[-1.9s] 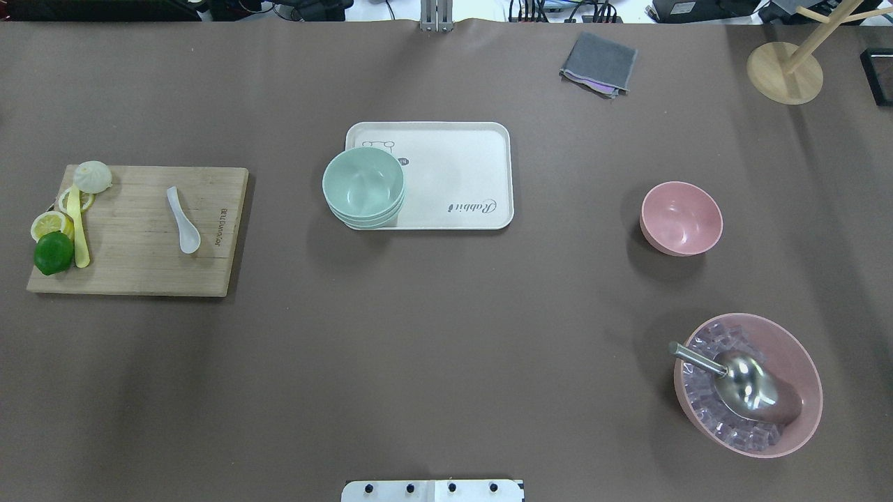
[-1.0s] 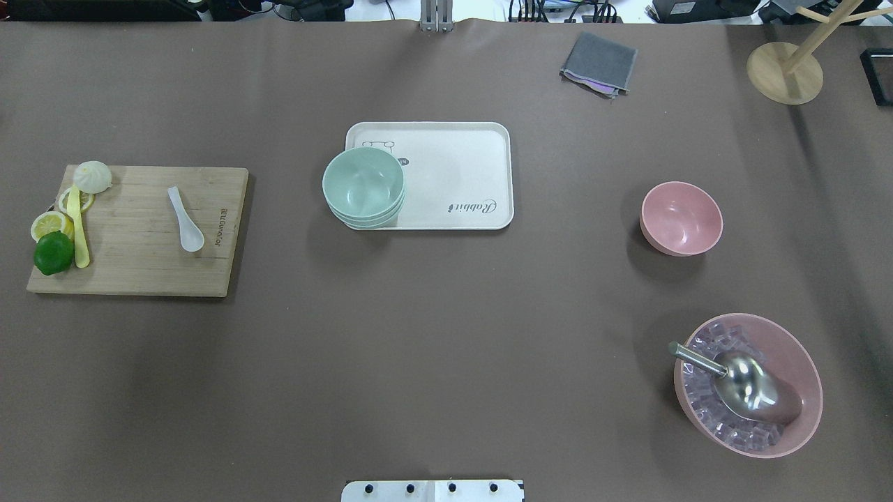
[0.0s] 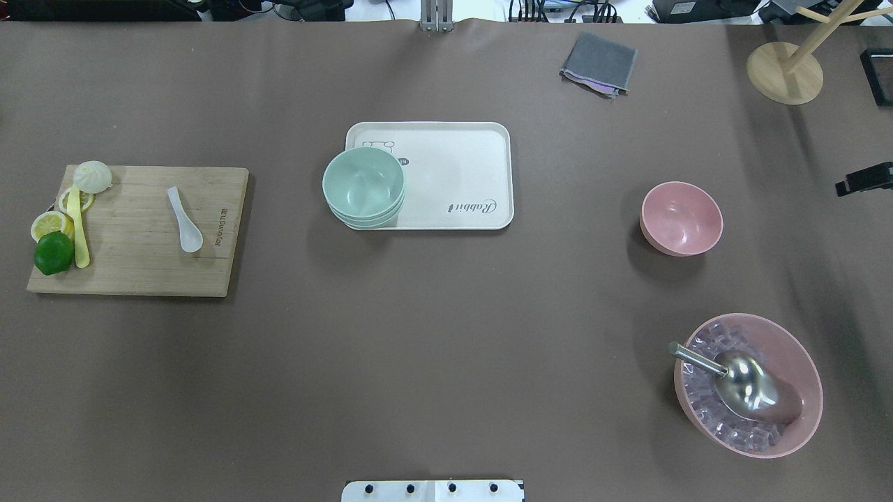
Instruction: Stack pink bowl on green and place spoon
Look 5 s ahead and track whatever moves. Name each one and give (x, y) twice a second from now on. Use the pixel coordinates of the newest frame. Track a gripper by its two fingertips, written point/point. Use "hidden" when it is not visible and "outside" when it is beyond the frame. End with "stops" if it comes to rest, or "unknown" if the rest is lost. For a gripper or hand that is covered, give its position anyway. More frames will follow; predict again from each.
small pink bowl: (681, 219) (681, 219) (681, 219) (678, 212) (659, 188) (589, 149) (488, 132) (410, 144) (364, 161) (362, 171) (361, 175)
robot's right gripper: (832, 191)/(880, 184) (716, 198)/(763, 203) (686, 211)/(722, 215) (703, 215)/(706, 215) (700, 199)/(702, 199) (620, 151)/(623, 151) (527, 139)/(530, 140) (437, 155)/(439, 156) (400, 171)/(403, 172) (403, 179)/(405, 179) (398, 187)/(400, 188)

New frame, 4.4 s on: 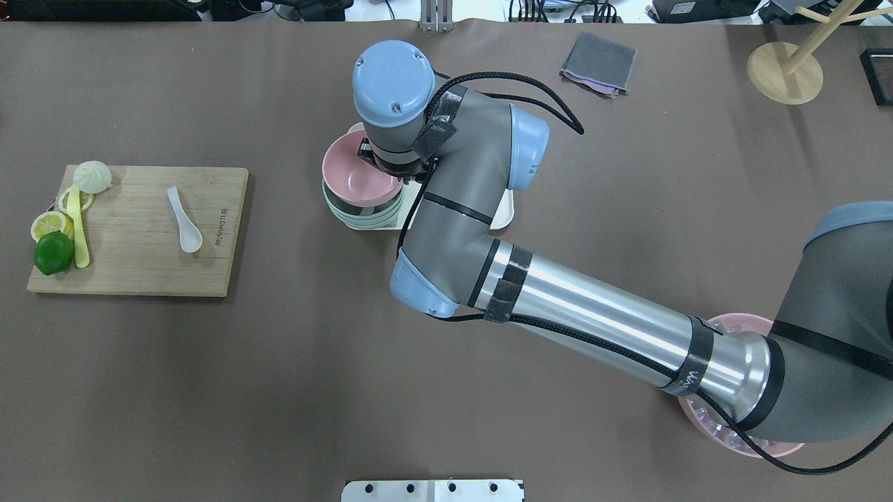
robot's left gripper: outside outside outside outside outside outside (60, 148)/(108, 150) (126, 187)/(174, 180) (124, 196)/(170, 183) (147, 207)/(187, 192) (172, 213)/(203, 202)
robot's right gripper: (402, 177)/(405, 178) (399, 185)/(401, 185) (397, 191)/(399, 191) (394, 188)/(398, 190) (380, 178)/(409, 187) (421, 142)/(472, 160) (559, 121)/(611, 128) (702, 110)/(755, 108) (849, 111)/outside outside outside

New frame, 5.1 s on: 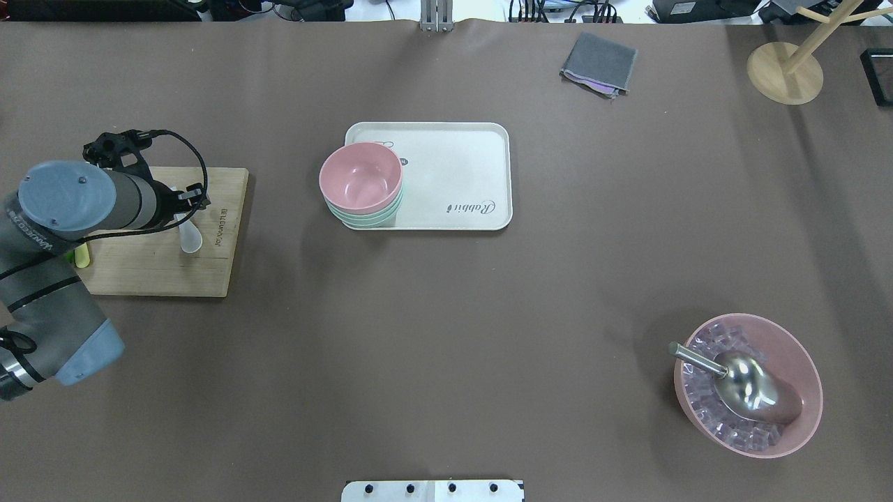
white soup spoon: (186, 223) (186, 223) (188, 223) (207, 211) (268, 178) (329, 160) (359, 175) stops
robot's left gripper: (172, 214)/(203, 204) (170, 217)/(197, 208) (184, 212)/(192, 209) (200, 201)/(209, 198) (262, 167)/(271, 164) (327, 143)/(336, 140) (354, 168)/(363, 166) (358, 175)/(368, 172) (336, 171)/(386, 160) (235, 124)/(292, 133) (41, 81)/(95, 110)

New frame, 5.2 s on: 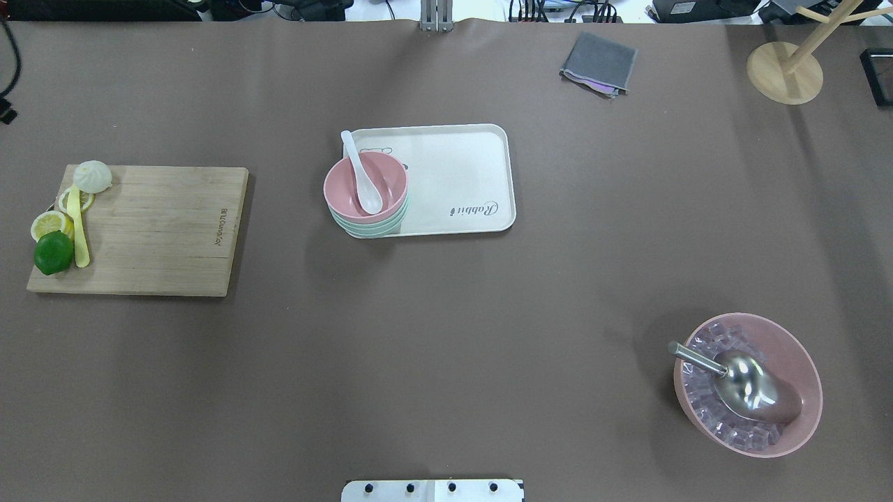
robot's left gripper: outside/(9, 120) outside outside outside outside outside outside outside outside stops

